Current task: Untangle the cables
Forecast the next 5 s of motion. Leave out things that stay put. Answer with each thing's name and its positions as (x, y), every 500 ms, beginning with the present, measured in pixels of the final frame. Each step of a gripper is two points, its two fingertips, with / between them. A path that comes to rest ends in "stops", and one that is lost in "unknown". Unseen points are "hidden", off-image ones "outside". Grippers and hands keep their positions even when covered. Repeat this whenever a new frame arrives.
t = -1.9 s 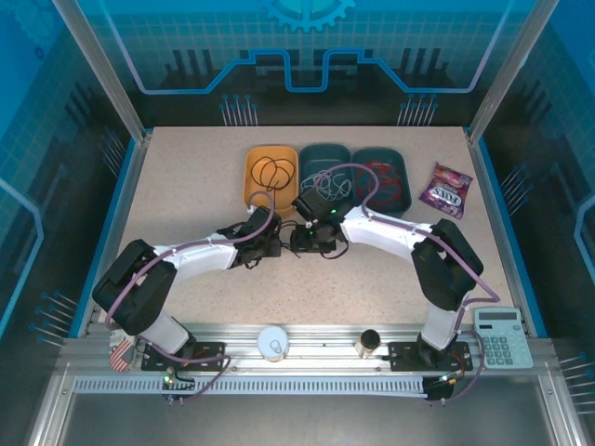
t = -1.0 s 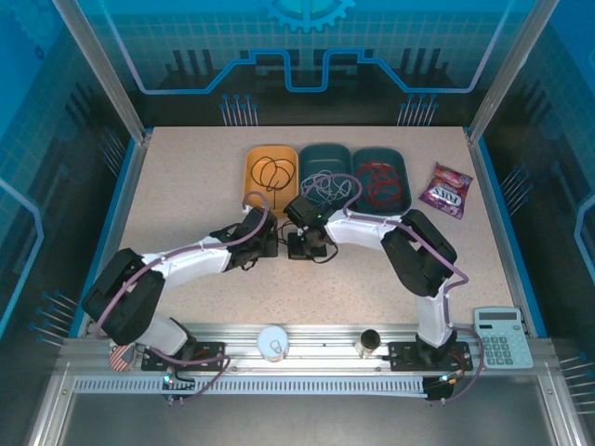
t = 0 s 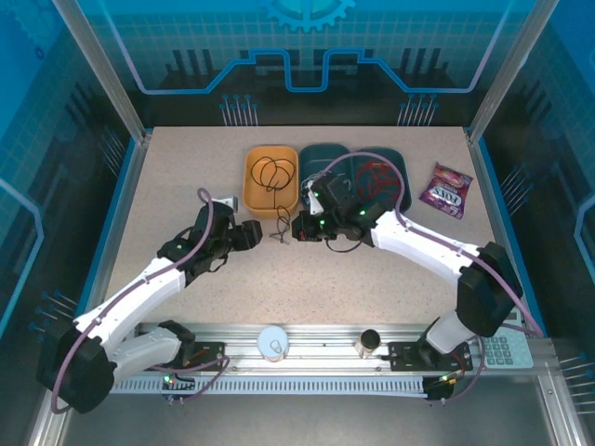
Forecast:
thin black cable: (282, 224) (277, 223) (272, 222) (268, 220) (263, 216) (264, 200) (267, 174) (273, 163) (273, 170) (273, 177) (272, 181)
robot's left gripper: (236, 231)/(256, 228) (241, 232)/(263, 229) (248, 229)/(268, 226) (257, 231)/(267, 229) (256, 228)/(256, 228) (249, 205)/(250, 205) (255, 173)/(255, 173) (264, 158)/(265, 158) (265, 166)/(265, 166) (271, 173)/(271, 173) (270, 178)/(271, 178)
robot's right gripper: (293, 232)/(294, 232) (281, 221)/(282, 222) (280, 220)/(280, 220) (277, 216)/(277, 216) (284, 211)/(285, 211) (312, 208)/(332, 209) (338, 214)/(367, 218) (343, 214)/(373, 219) stops

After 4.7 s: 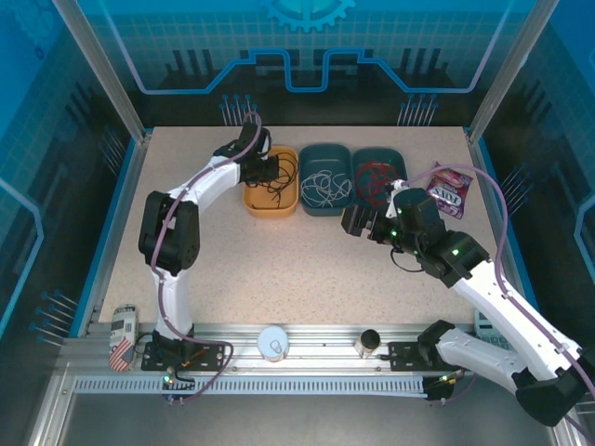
robot's left gripper: (272, 174)/(272, 174) (264, 178)/(265, 178) (258, 180)/(265, 179) (246, 162)/(268, 158) (217, 182)/(249, 176) (184, 216)/(218, 208) (176, 222)/(210, 215) (184, 213)/(216, 211) (197, 206)/(227, 207) stops
robot's right gripper: (347, 215)/(378, 221) (346, 215)/(376, 222) (346, 215)/(376, 222) (349, 213)/(380, 220) (374, 218)/(409, 224) (393, 224)/(431, 225) (391, 219)/(429, 216) (396, 216)/(434, 213) (403, 218)/(439, 216) (396, 221)/(431, 219) (393, 216)/(426, 213)

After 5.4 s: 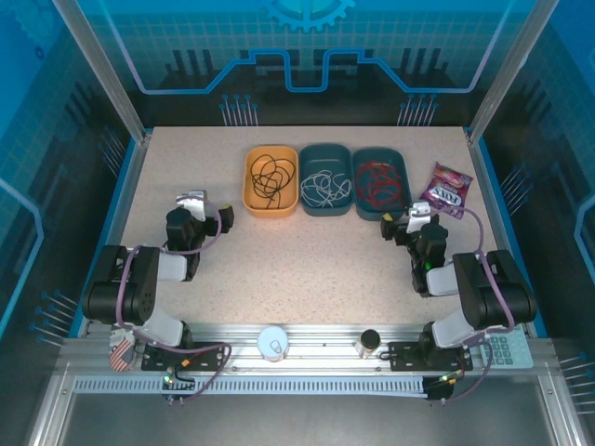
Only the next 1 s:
robot's right gripper: (389, 215)/(420, 211) (383, 204)/(413, 198) (380, 207)/(410, 200)

